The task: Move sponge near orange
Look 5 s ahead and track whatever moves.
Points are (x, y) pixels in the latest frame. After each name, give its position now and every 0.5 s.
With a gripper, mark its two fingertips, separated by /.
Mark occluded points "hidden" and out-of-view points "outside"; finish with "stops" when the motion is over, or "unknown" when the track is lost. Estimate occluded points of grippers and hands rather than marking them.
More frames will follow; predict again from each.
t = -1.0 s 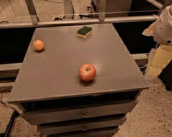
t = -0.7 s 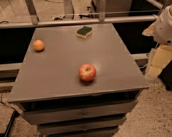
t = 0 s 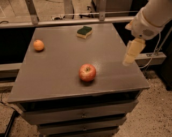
robot gripper: (126, 65)/(126, 59) (108, 53)/(109, 48) (103, 50)/(103, 45) (99, 49)/(100, 44) (91, 46)/(92, 41) (86, 45)/(87, 38) (84, 42)/(85, 36) (82, 40)/(83, 33) (80, 37)/(81, 31) (80, 37)/(80, 31) (79, 38)/(78, 32)

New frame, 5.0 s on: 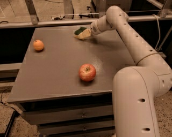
green and yellow sponge: (82, 33) (82, 31) (83, 30) (79, 31) (74, 34) (64, 37) (56, 39) (54, 41) (53, 43) (53, 44) (54, 45)
robot gripper: (79, 38)/(78, 32) (80, 37)/(78, 31) (80, 36)/(78, 30) (78, 37)/(75, 31) (73, 40)/(70, 34) (64, 43)/(60, 38) (56, 45)/(52, 40) (54, 47)/(50, 42) (54, 49)/(50, 43) (54, 51)/(49, 43) (54, 52)/(48, 41)

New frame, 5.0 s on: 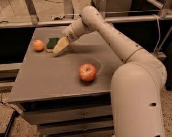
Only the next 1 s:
robot gripper: (54, 52)/(48, 41) (62, 46)/(60, 37) (71, 40)/(71, 34)

